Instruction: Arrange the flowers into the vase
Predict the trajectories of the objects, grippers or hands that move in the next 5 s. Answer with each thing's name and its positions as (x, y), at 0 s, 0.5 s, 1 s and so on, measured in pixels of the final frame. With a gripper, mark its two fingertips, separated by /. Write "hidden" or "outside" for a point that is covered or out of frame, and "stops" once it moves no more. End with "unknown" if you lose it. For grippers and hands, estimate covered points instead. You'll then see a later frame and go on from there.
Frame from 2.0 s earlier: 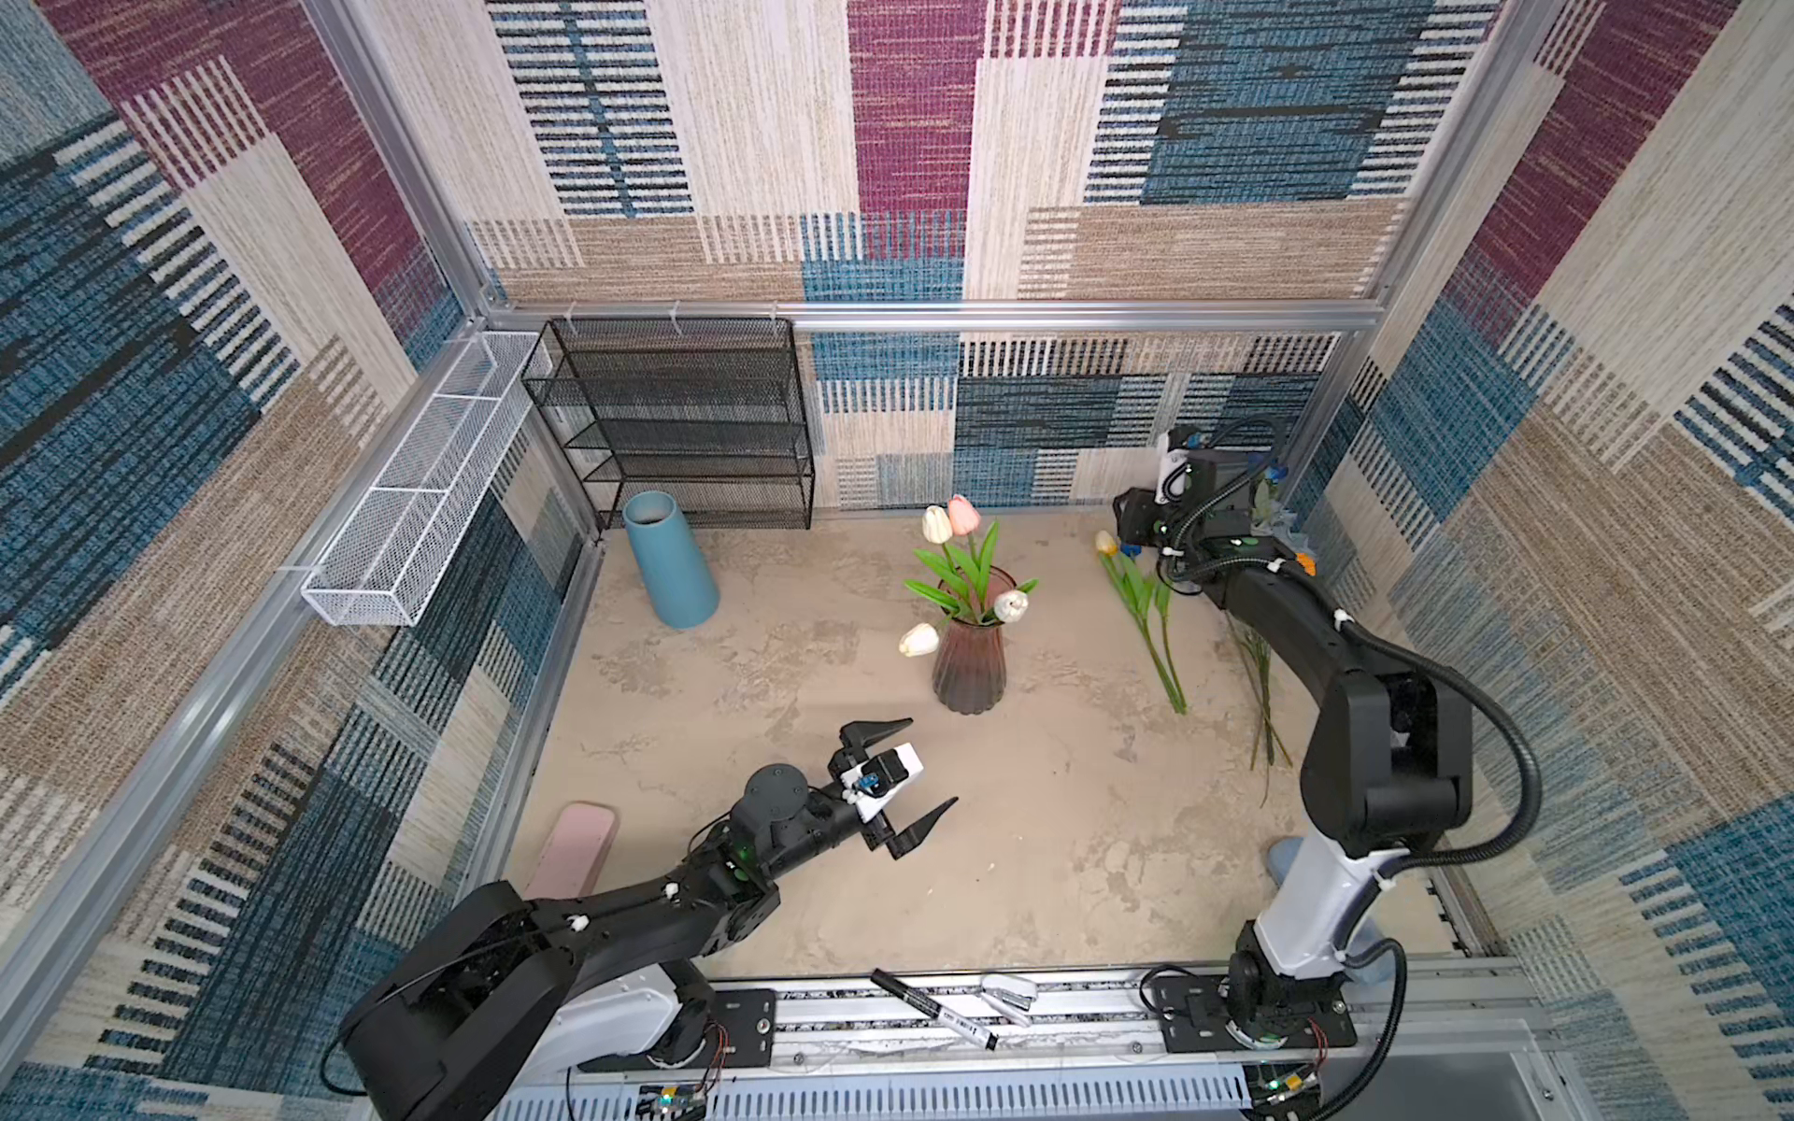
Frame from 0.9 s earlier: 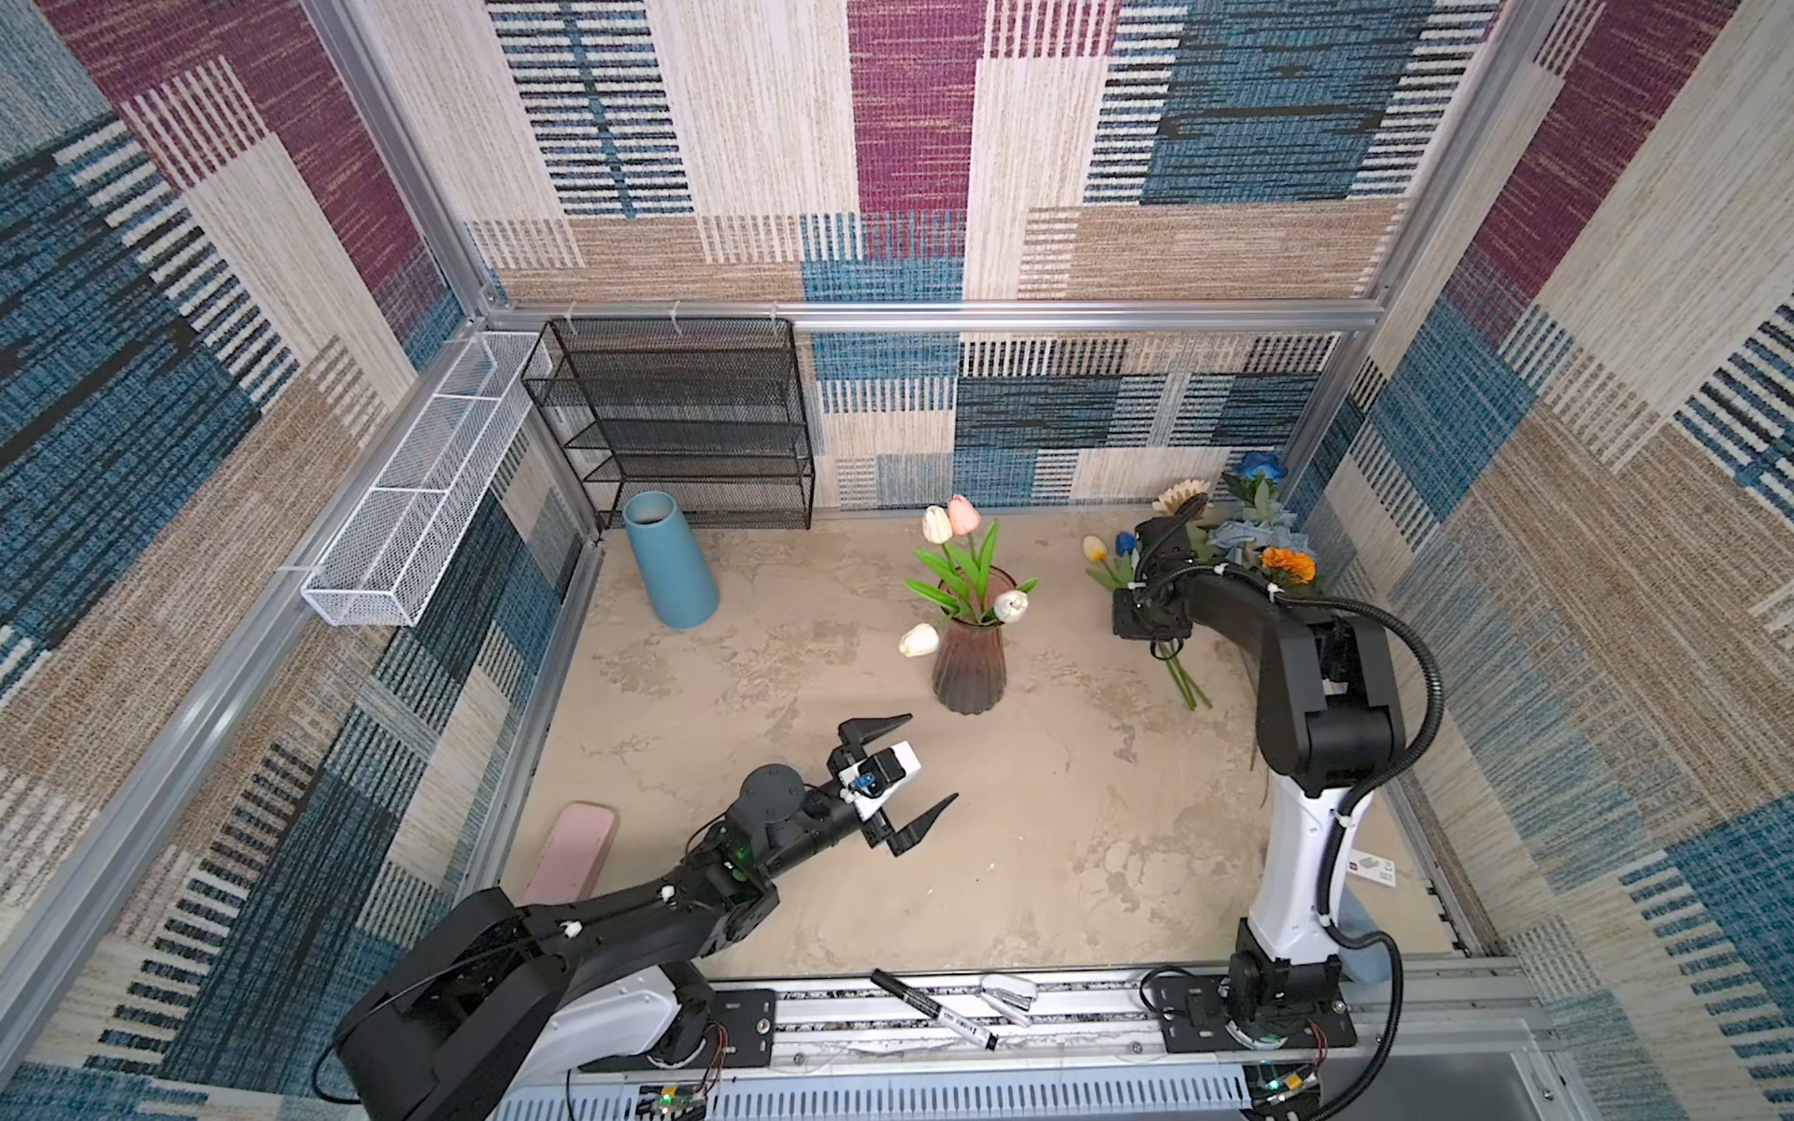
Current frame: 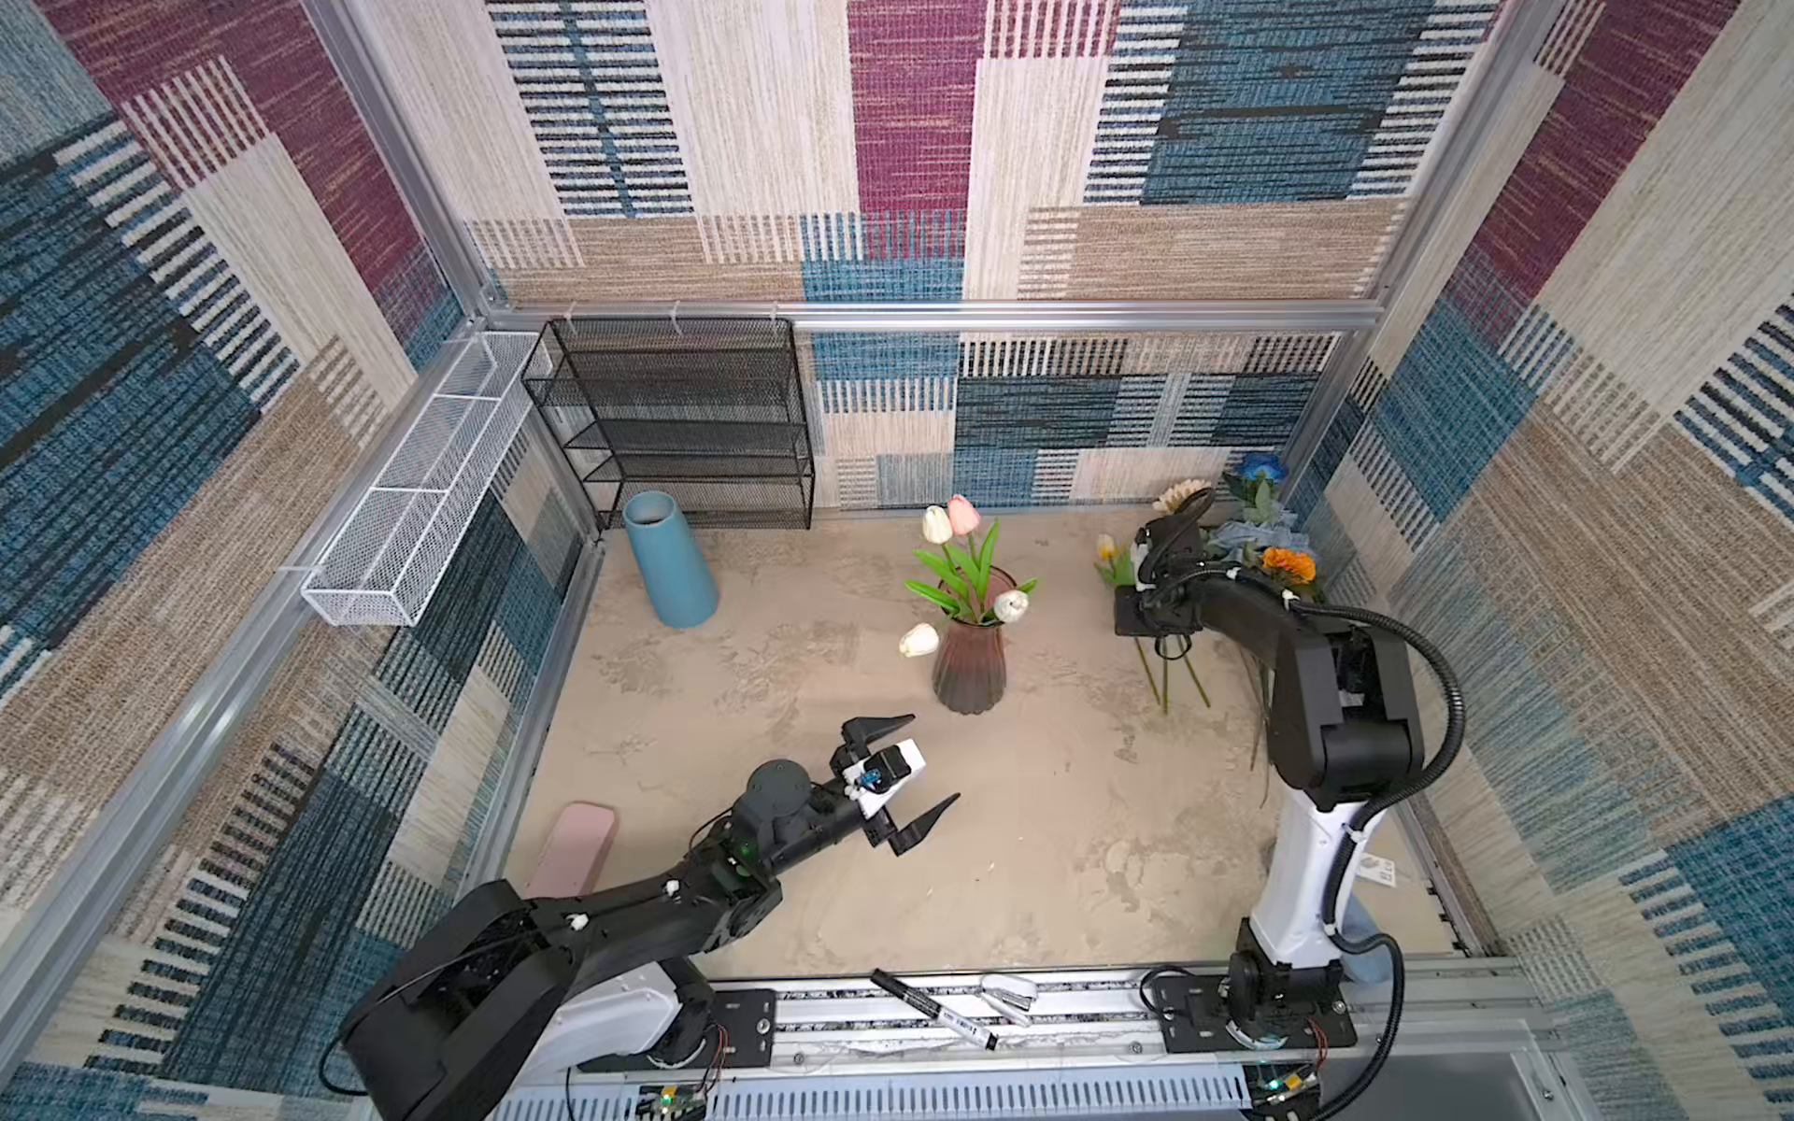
yellow tulip: (1130, 608) (1107, 611) (1107, 611) (1104, 613) (1088, 546) (1066, 456) (1069, 411) (1058, 414) (1031, 441) (1014, 469) (1028, 479)
robot's right gripper: (1130, 620)/(1132, 620) (1087, 602)/(1096, 602) (1100, 626)/(1125, 627) (1105, 620)/(1107, 620) (1089, 579)/(1091, 579) (1038, 495)/(1039, 495) (1066, 451)/(1067, 448) (1036, 461)/(1037, 459) (1017, 488)/(1018, 487) (1003, 511)/(1004, 510) (999, 530)/(1010, 514)

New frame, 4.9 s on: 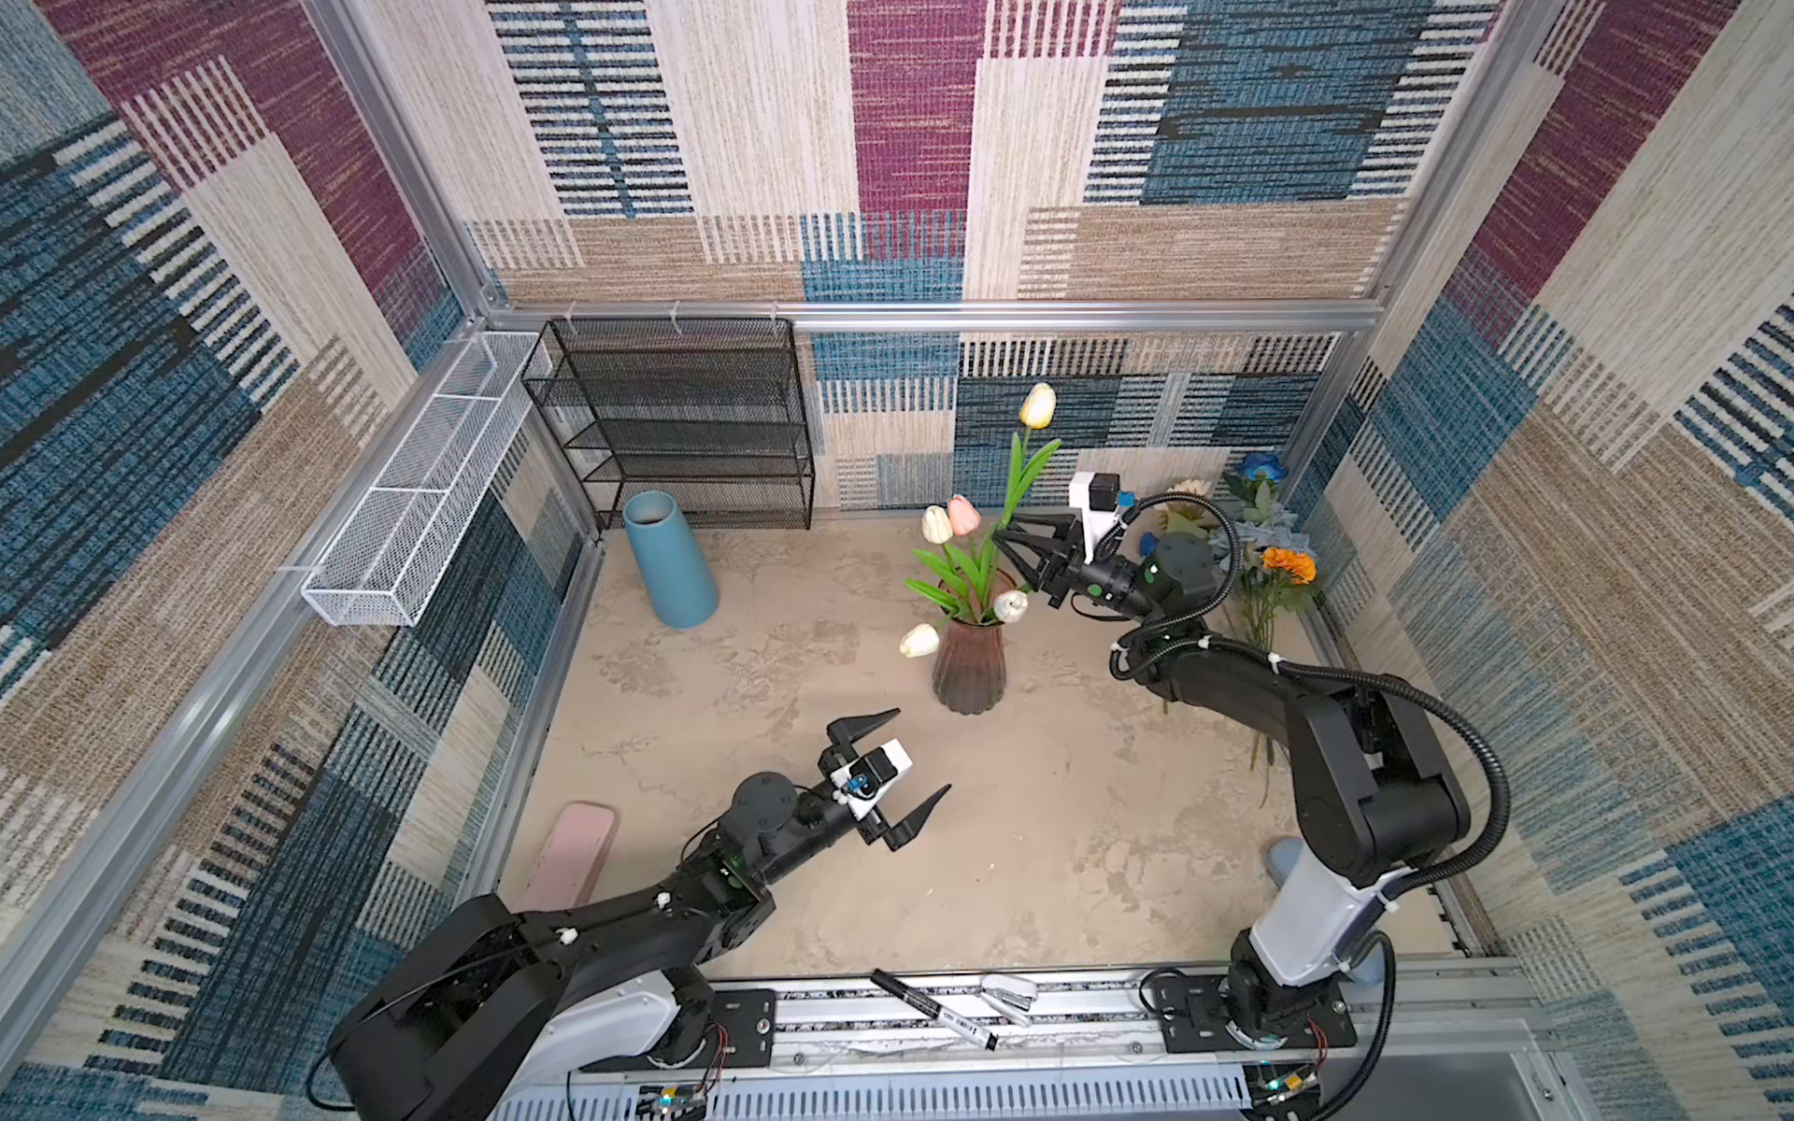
yellow tulip: (1023, 482) (1032, 488) (996, 559) (1019, 523) (998, 530) (990, 549) (990, 570) stops
blue tulip with two leaves: (1161, 611) (1161, 611) (1161, 611) (1161, 611) (1161, 611) (1161, 611) (1161, 611) (1161, 611) (1161, 611) (1149, 609) (1092, 603)
robot's right gripper: (996, 534)/(1006, 519) (1013, 522)/(1024, 508) (982, 540)/(996, 523) (1001, 499)/(1049, 465) (957, 533)/(988, 497) (971, 545)/(1016, 509) (1002, 504)/(1061, 474) (1140, 529)/(1167, 532) (1149, 634)/(1172, 637) (1150, 639)/(1168, 642) (1085, 628)/(1087, 628)

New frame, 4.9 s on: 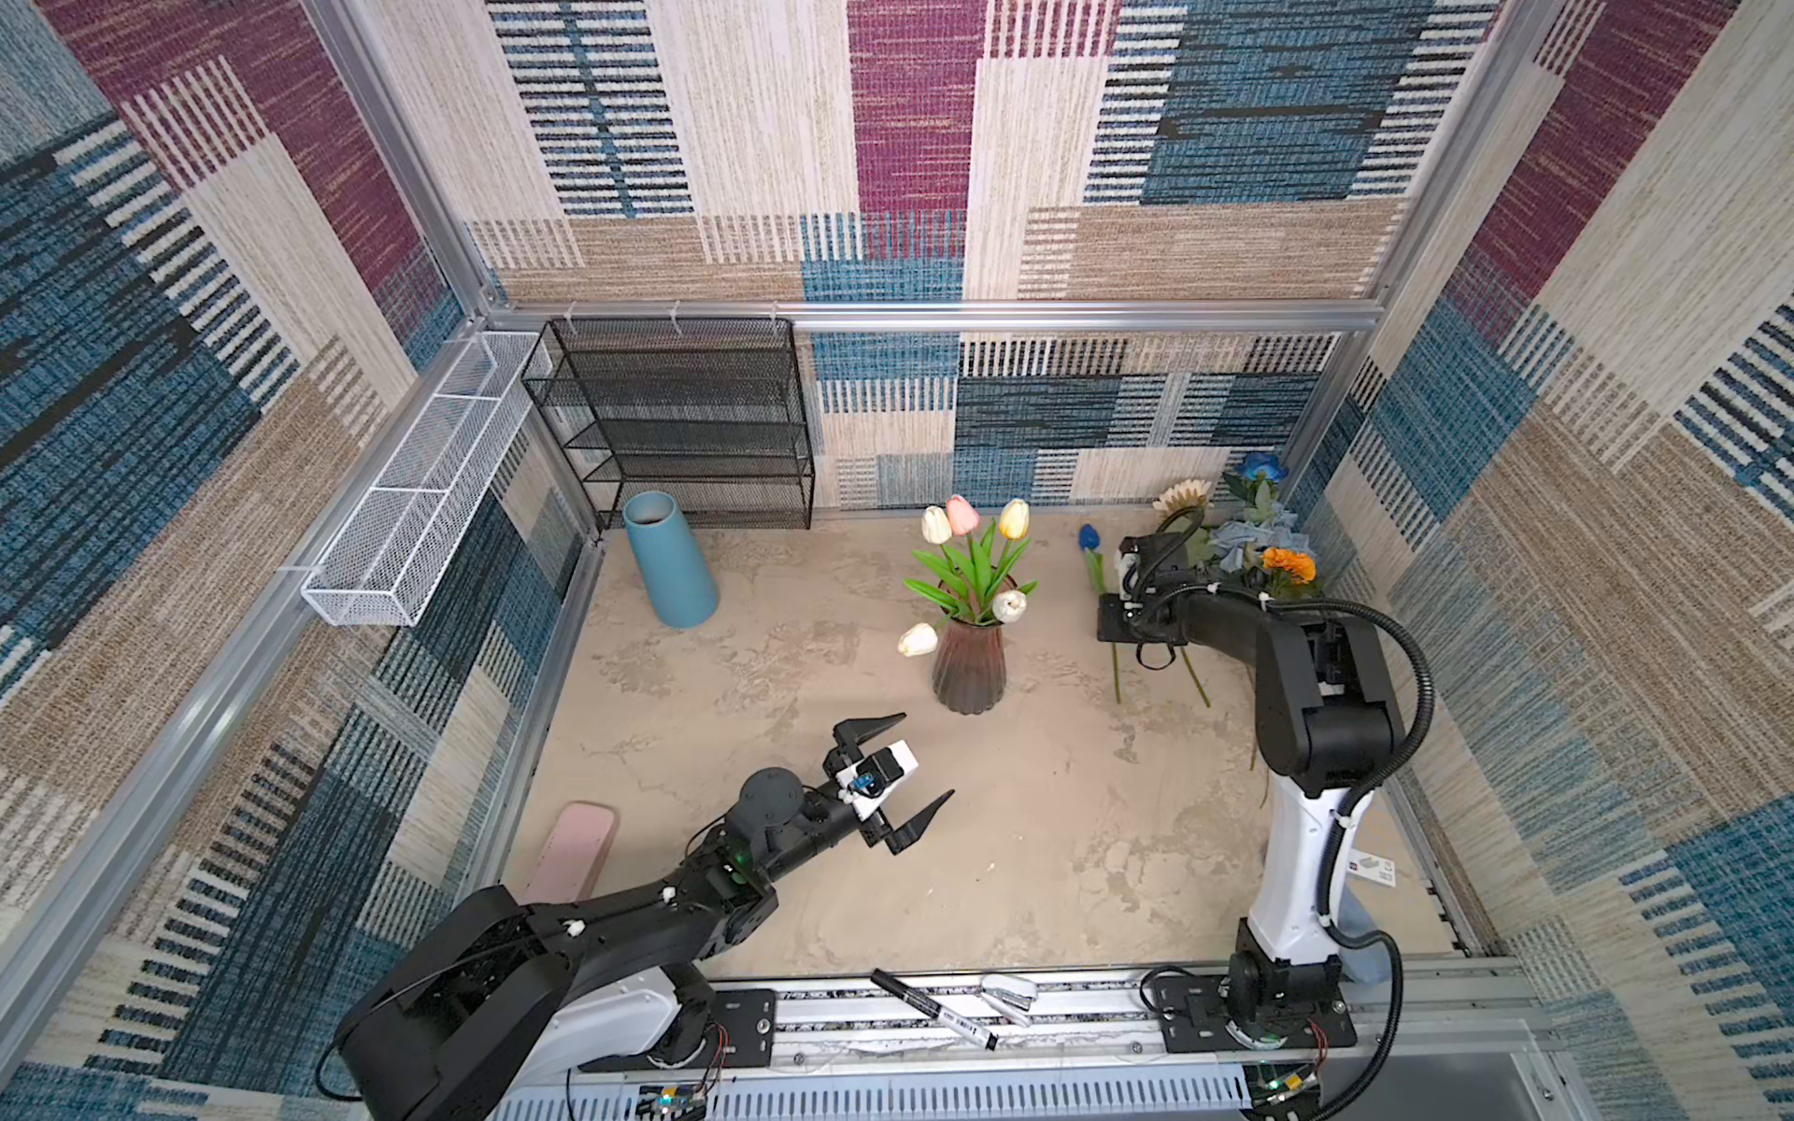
blue tulip with two leaves: (1102, 600) (1051, 614) (1051, 614) (1054, 616) (1058, 595) (1055, 533) (1051, 471) (999, 441) (960, 444) (925, 490) (894, 528)
robot's right gripper: (1108, 625)/(1110, 625) (1050, 625)/(1073, 625) (1043, 625)/(1067, 623) (1058, 620)/(1060, 620) (1069, 612)/(1071, 612) (1085, 539)/(1088, 538) (1043, 520)/(1045, 517) (996, 455)/(998, 453) (959, 480)/(961, 478) (957, 521)/(977, 495) (970, 495)/(993, 467)

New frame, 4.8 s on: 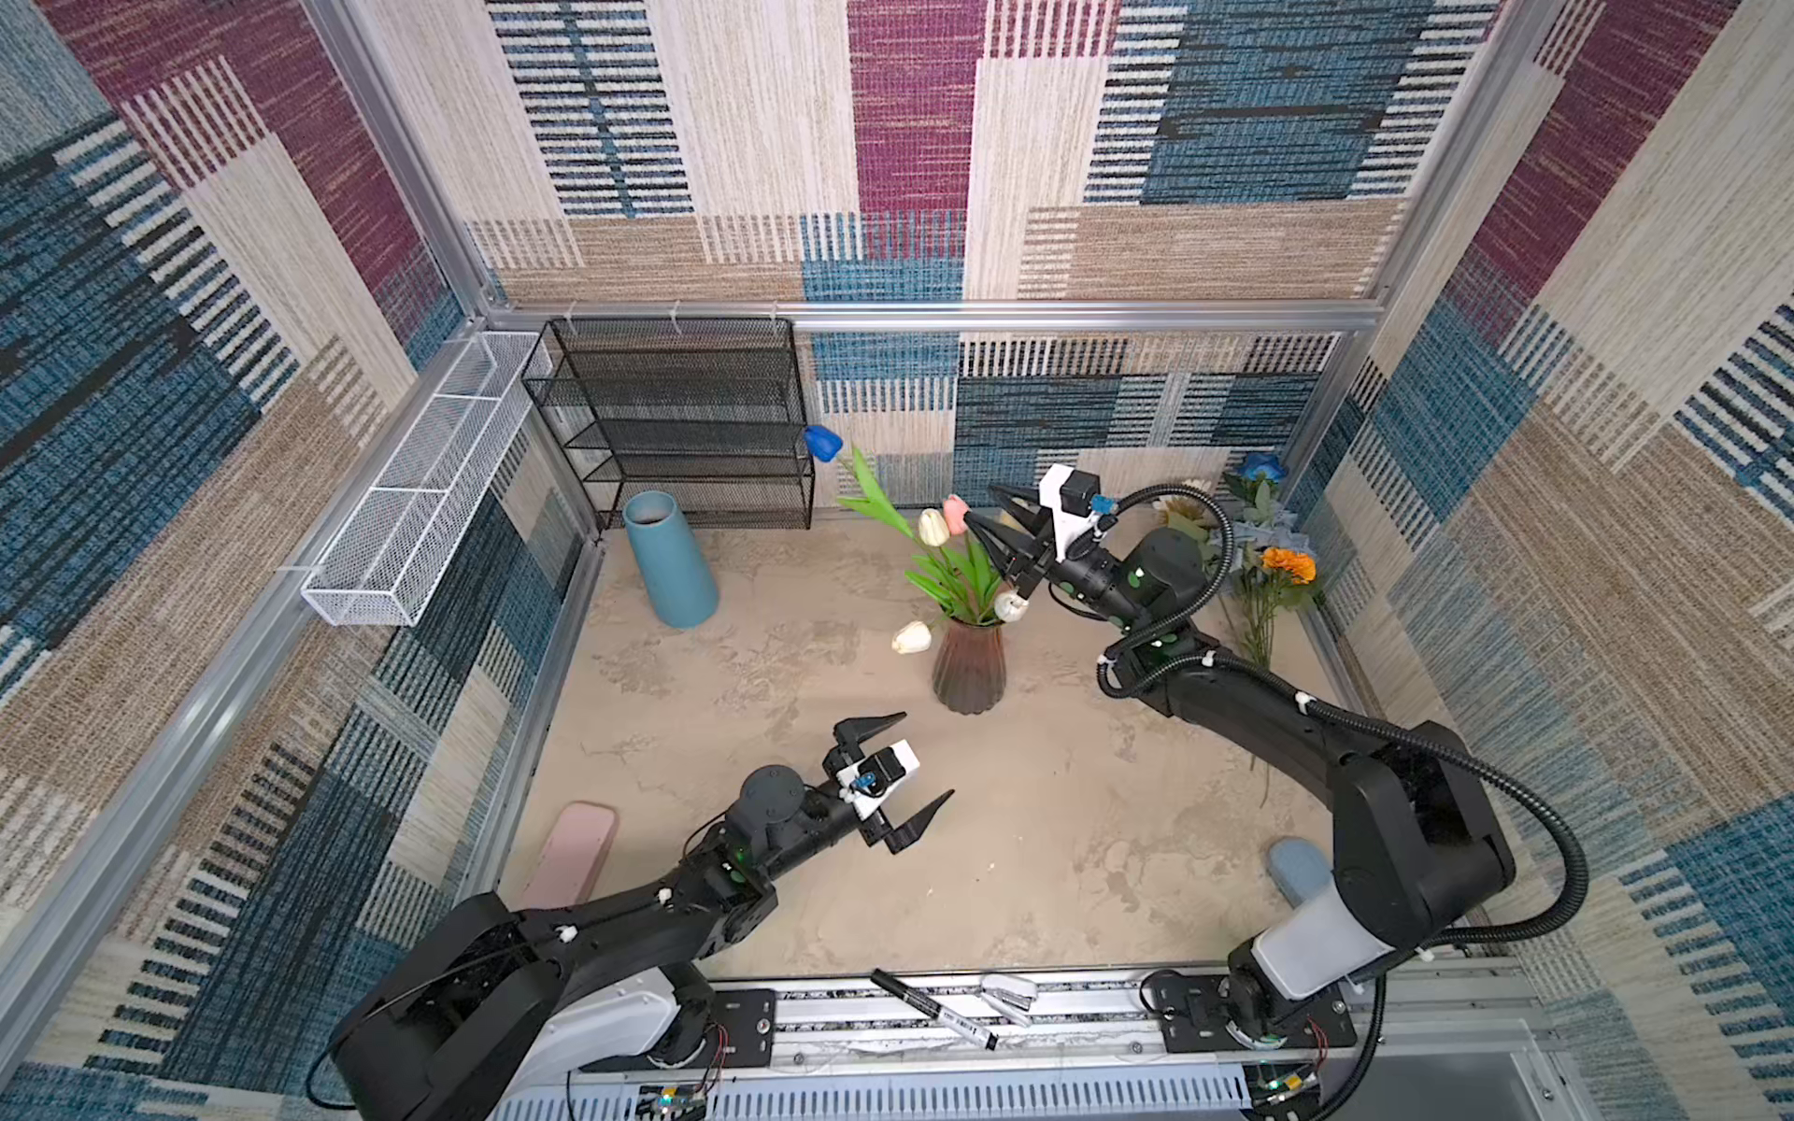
blue tulip with two leaves: (886, 510) (906, 555) (922, 591) (922, 591) (922, 591) (922, 589) (925, 569) (933, 523) (947, 470) (961, 418) (1026, 413)
robot's left gripper: (906, 717)/(950, 791) (906, 717)/(950, 791) (856, 679)/(916, 734) (754, 643)/(789, 625) (904, 631)/(913, 597) (927, 605)/(931, 572) (933, 596)/(934, 587) (908, 577)/(909, 574) (834, 523)/(837, 522) (944, 533)/(948, 536) (1000, 527)/(1003, 530)
robot's right gripper: (966, 515)/(989, 487) (916, 396)/(942, 369) (925, 440)/(955, 418) (1045, 463)/(1082, 451) (1066, 489)/(1100, 480) (1069, 495)/(1101, 486) (1079, 493)/(1113, 484) (1076, 494)/(1113, 484) (1083, 504)/(1120, 493) (1056, 537)/(1088, 511) (1022, 535)/(1047, 493)

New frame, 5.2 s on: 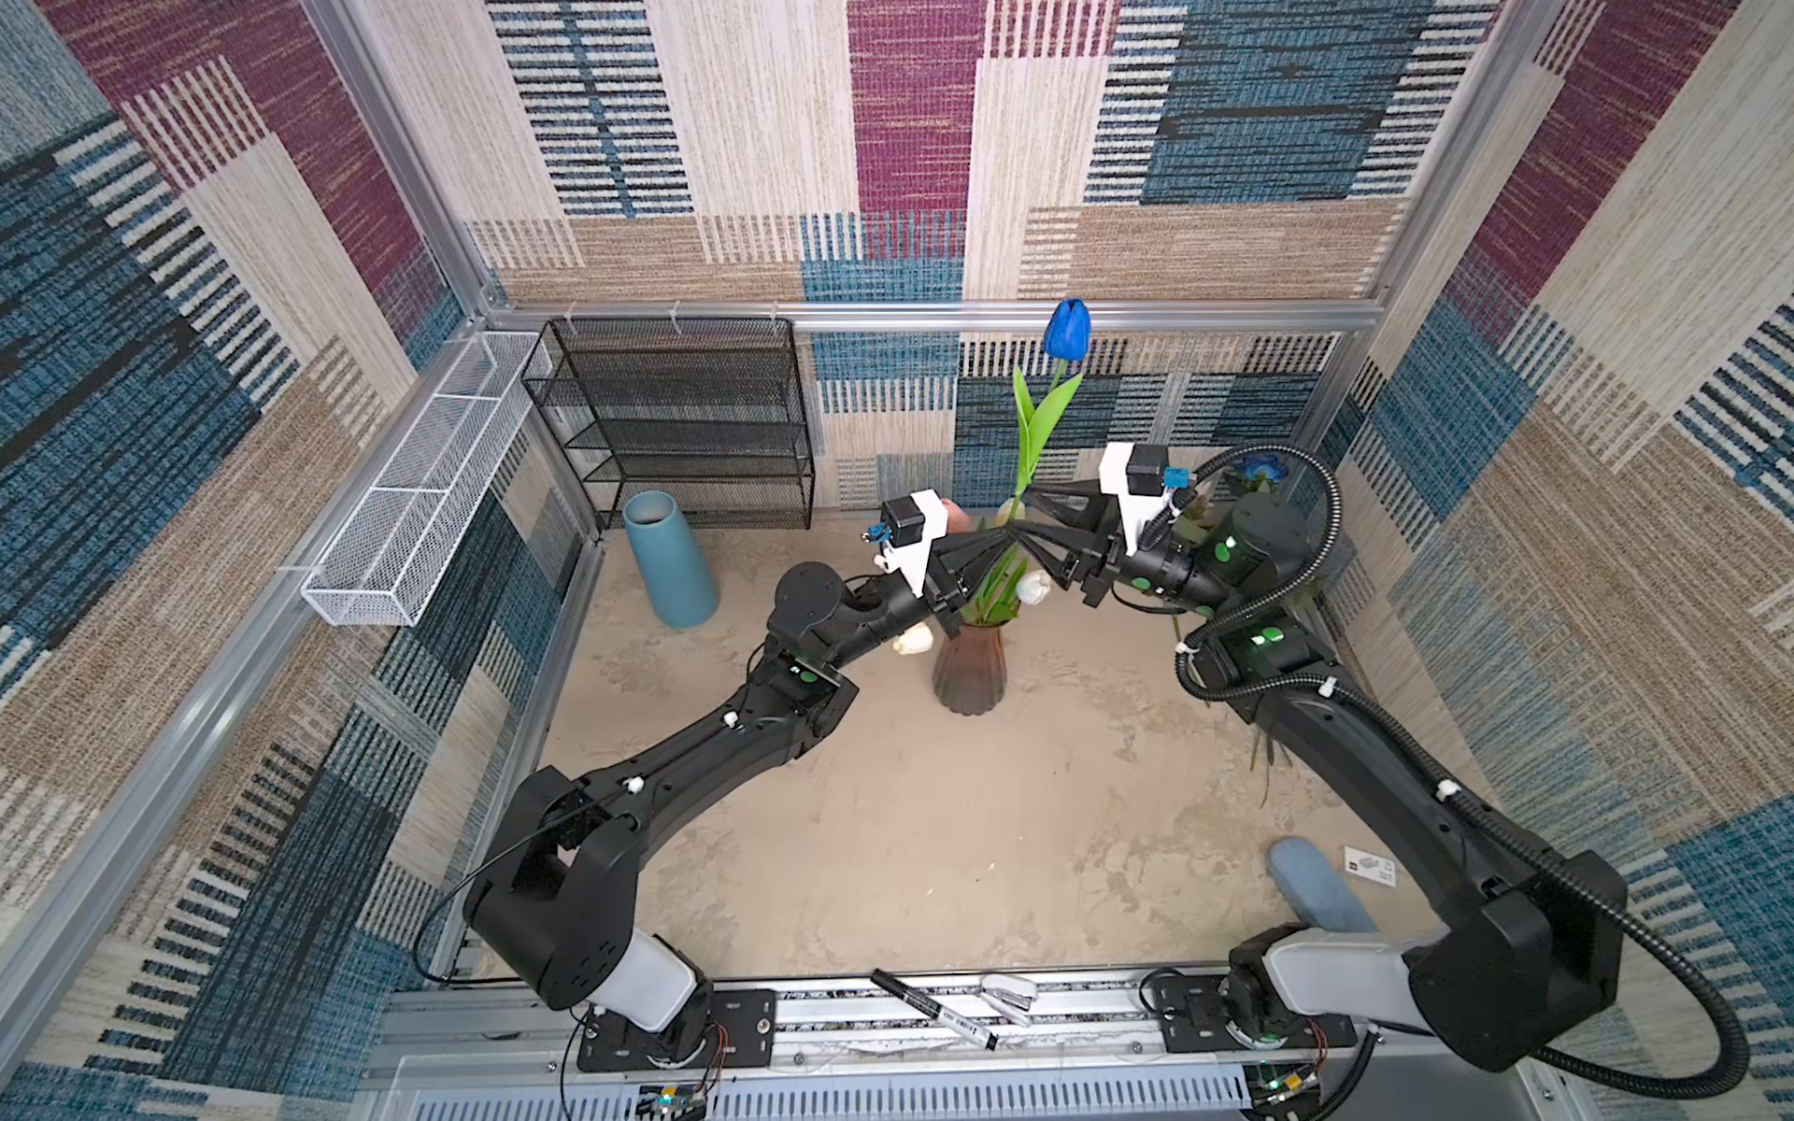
blue tulip with two leaves: (1043, 420) (1043, 427) (1037, 437) (990, 477) (978, 503) (975, 525) (967, 546) (967, 597) stops
robot's left gripper: (1009, 531)/(1012, 535) (1000, 535)/(1012, 551) (852, 526)/(916, 586) (791, 636)/(865, 675) (797, 665)/(868, 699) (800, 657)/(871, 691) (804, 652)/(875, 686) (810, 645)/(880, 681) (852, 671)/(913, 724) (885, 705)/(936, 764) (890, 702)/(941, 758)
robot's right gripper: (1007, 523)/(1022, 490) (998, 510)/(999, 507) (999, 506)/(1001, 503) (970, 530)/(972, 528) (950, 556)/(955, 551) (956, 551)/(970, 535) (952, 558)/(966, 543) (978, 541)/(1019, 505) (1140, 540)/(1172, 541) (1169, 637)/(1203, 644) (1160, 621)/(1166, 621)

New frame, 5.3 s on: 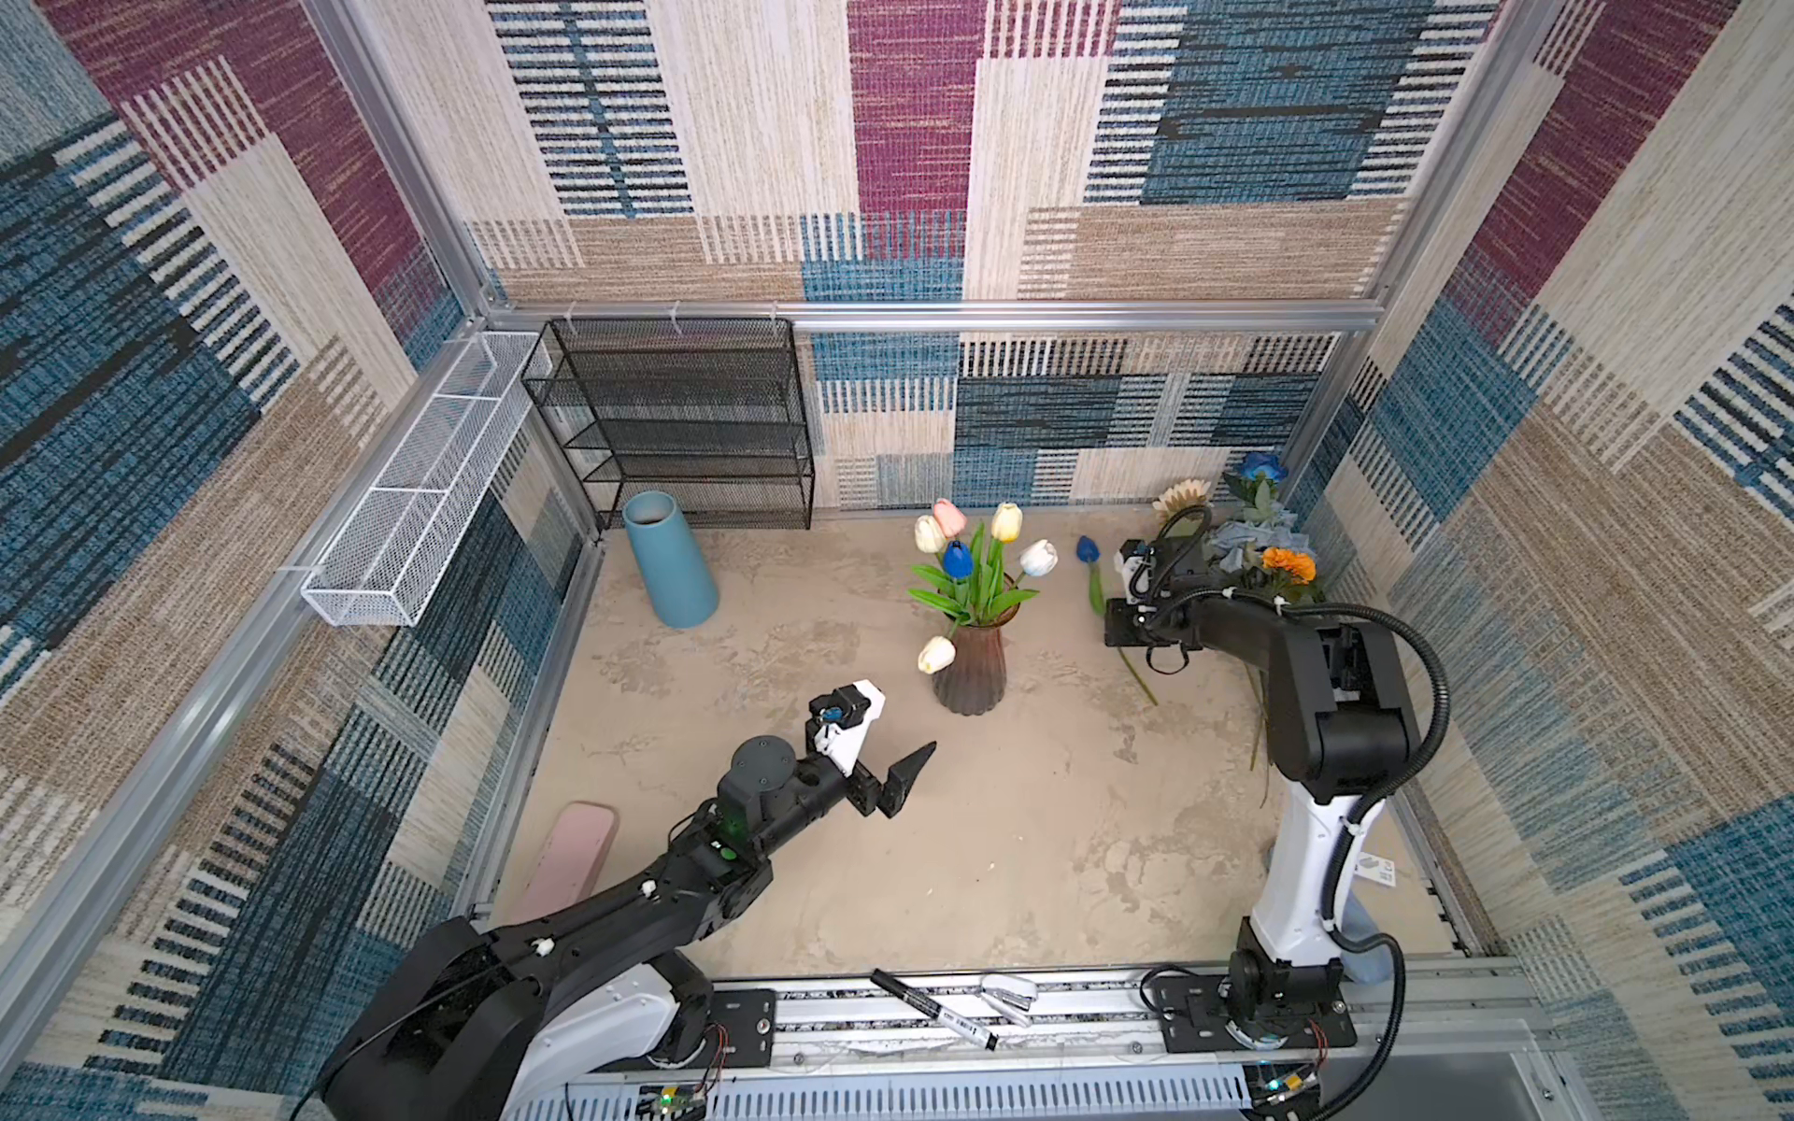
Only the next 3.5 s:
blue tulip with one leaf: (1110, 614) (1116, 476) (1079, 451) (1004, 451) (992, 488) (964, 586) stops
robot's left gripper: (879, 693)/(932, 744) (843, 681)/(907, 721) stops
robot's right gripper: (1109, 625)/(1111, 625) (1116, 519)/(1117, 519) (1062, 522)/(1063, 520) (989, 514)/(990, 513) (984, 540)/(990, 532) (1005, 537)/(1026, 517) (1019, 637)/(1064, 600) (971, 656)/(1016, 615)

